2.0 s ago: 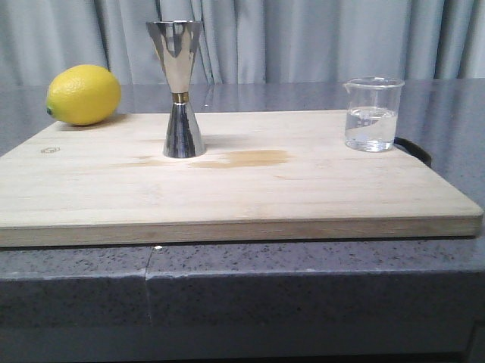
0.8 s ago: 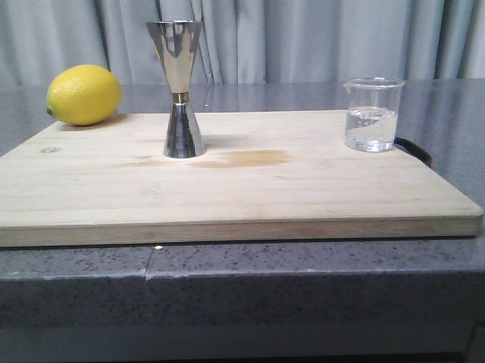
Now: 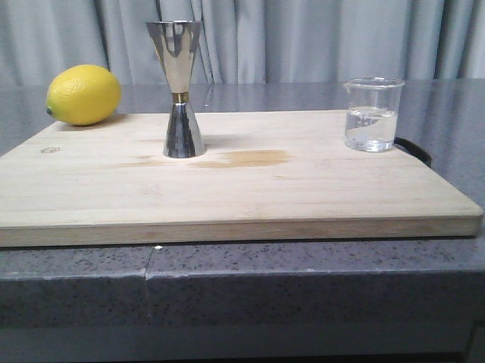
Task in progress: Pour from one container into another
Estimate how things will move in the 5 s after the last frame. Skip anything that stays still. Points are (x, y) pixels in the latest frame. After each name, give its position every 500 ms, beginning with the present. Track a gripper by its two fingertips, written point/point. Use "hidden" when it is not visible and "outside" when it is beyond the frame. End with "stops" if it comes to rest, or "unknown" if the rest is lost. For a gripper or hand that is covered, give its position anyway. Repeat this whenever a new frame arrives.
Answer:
steel double-cone jigger: (178, 89) (178, 89) (178, 89) (178, 89) (178, 89) (178, 89) (178, 89) (178, 89) (179, 88) (183, 68) (179, 10)
robot's left gripper: outside outside outside outside (28, 67)/(53, 60) (126, 100)/(143, 104) (189, 100)/(207, 105) (201, 111)/(215, 116) (205, 110)/(213, 112) (215, 99)/(219, 99) (203, 9)/(207, 6)
robot's right gripper: outside outside outside outside outside outside outside outside outside outside (460, 80)/outside

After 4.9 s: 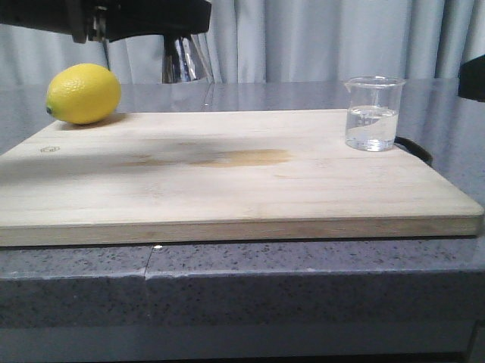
steel double-cone jigger: (180, 11) (174, 7) (175, 9) (176, 10) (174, 13) (174, 14) (173, 14) (181, 23) (184, 21) stops
small clear glass beaker: (373, 114) (373, 114) (373, 114) (373, 114) (372, 113) (362, 77) (351, 41) hidden hidden hidden hidden
robot's left gripper: (206, 24)/(210, 21) (202, 12)/(205, 9) (202, 16)/(205, 13) (203, 16)/(206, 13) (202, 21)/(205, 18) (202, 21)/(205, 18) (203, 23)/(206, 19) (215, 35)/(217, 32) (216, 34)/(219, 31) (219, 30)/(221, 27) (219, 30)/(221, 27)
robot's right gripper: (470, 77)/outside (405, 110)/(455, 103) (355, 129)/(401, 122) (343, 99)/(388, 92) (338, 109)/(381, 101) (343, 107)/(375, 102) (321, 48)/(352, 39) outside outside outside outside

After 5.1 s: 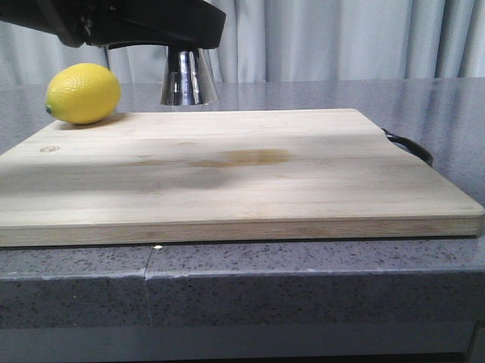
steel double-cone jigger: (186, 22) (186, 24) (186, 25) (185, 28) (184, 30) (187, 35) (196, 42) (195, 44) stops
robot's left gripper: (219, 32)/(221, 29) (220, 36)/(221, 33) (221, 33)/(222, 29) (220, 40)/(220, 37) (219, 44)/(219, 41) (221, 50)/(221, 47) (236, 56)/(237, 53) (235, 58)/(236, 57) stops

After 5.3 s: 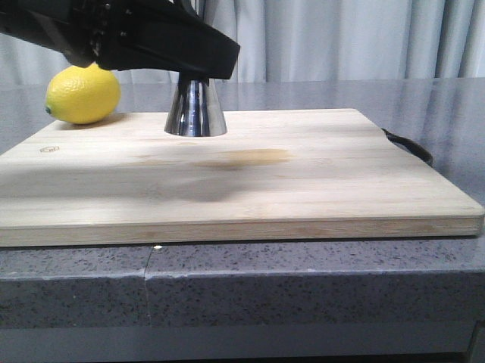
steel double-cone jigger: (195, 46) (194, 48) (194, 49) (193, 51) (193, 51) (180, 40) (163, 26) (117, 45) (124, 87) (127, 88) (128, 89)
robot's left gripper: (234, 61)/(235, 59) (233, 63)/(234, 62) (231, 65)/(233, 64) (231, 66)/(233, 65) (231, 66)/(233, 65) (230, 65)/(232, 64) (192, 36)/(196, 36) (150, 56)/(153, 57) (157, 101)/(160, 102) (162, 104)/(165, 105) (162, 105)/(166, 107)
robot's right gripper: outside (288, 20)/(308, 14) (267, 101)/(284, 95) (263, 102)/(280, 96) (259, 85)/(287, 80) outside outside stops

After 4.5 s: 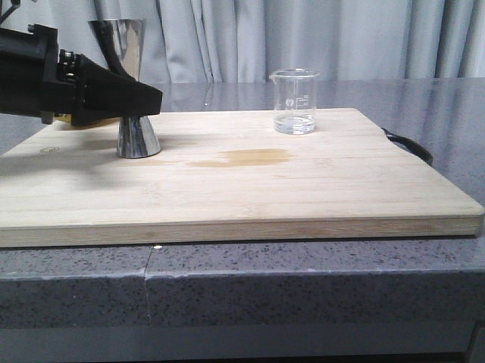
robot's left gripper: (162, 104)/(165, 105) (162, 105)/(166, 107) (150, 106)/(158, 109) (80, 97)/(84, 96) outside outside stops

